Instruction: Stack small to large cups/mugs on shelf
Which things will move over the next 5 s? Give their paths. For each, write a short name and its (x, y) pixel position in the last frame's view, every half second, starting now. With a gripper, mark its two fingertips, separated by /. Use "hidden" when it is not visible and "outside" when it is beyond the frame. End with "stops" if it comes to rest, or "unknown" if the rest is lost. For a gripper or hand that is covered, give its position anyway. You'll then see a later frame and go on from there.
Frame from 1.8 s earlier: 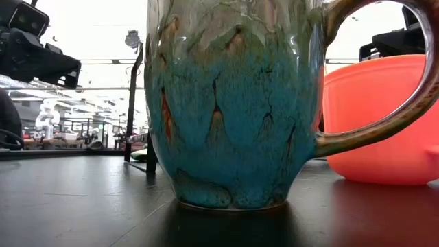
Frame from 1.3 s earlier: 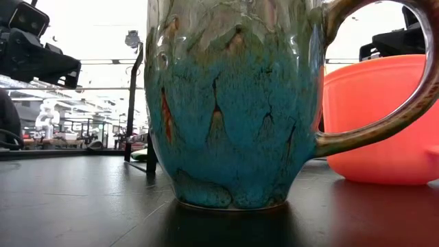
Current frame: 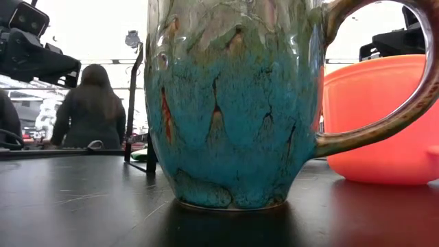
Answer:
left gripper: (71, 87)/(75, 85) (71, 87)/(75, 85) (71, 87)/(75, 85) (71, 87)/(75, 85) (71, 87)/(75, 85) (72, 86)/(76, 84) (72, 85)/(77, 83) (72, 83)/(77, 81) (73, 78)/(78, 75) (76, 56)/(80, 53) (95, 18)/(100, 17)

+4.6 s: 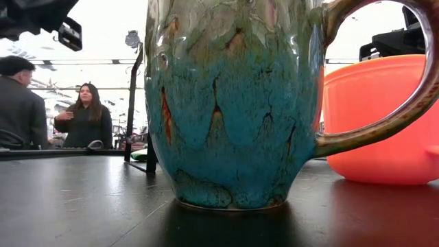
left gripper: (76, 51)/(81, 48) (100, 10)/(105, 9) outside outside outside outside outside outside outside outside outside

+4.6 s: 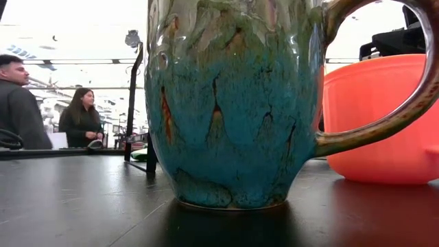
blue-green glazed ceramic mug: (241, 88) (239, 88) (237, 89) (233, 87) (224, 82) (215, 77) (215, 52) (215, 27) (215, 5) (213, 0) (197, 0)

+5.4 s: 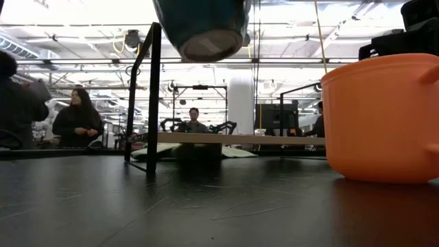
blue-green glazed ceramic mug: (200, 0) (213, 2) (225, 5) (234, 27) (229, 32) (222, 32) (216, 25) (210, 17) (202, 32) (195, 52) (187, 73)

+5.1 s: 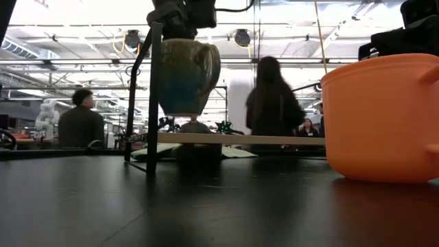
blue-green glazed ceramic mug: (186, 77) (186, 85) (187, 83) (185, 94) (186, 94) (187, 94) stops
left gripper: (178, 63)/(182, 62) (178, 71)/(183, 70) (178, 71)/(183, 69) (177, 82)/(182, 80) stops

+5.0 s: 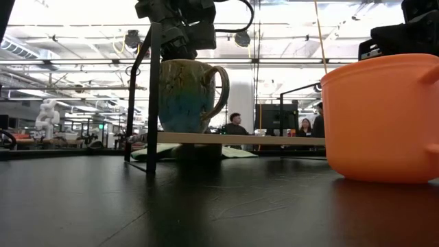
left gripper: (180, 84)/(185, 82) (180, 84)/(185, 82) (179, 83)/(185, 81) (178, 83)/(186, 81) (176, 83)/(188, 81) (175, 80)/(188, 78) (178, 69)/(190, 67) (179, 61)/(189, 60) (171, 46)/(182, 50) (156, 10)/(174, 20) outside

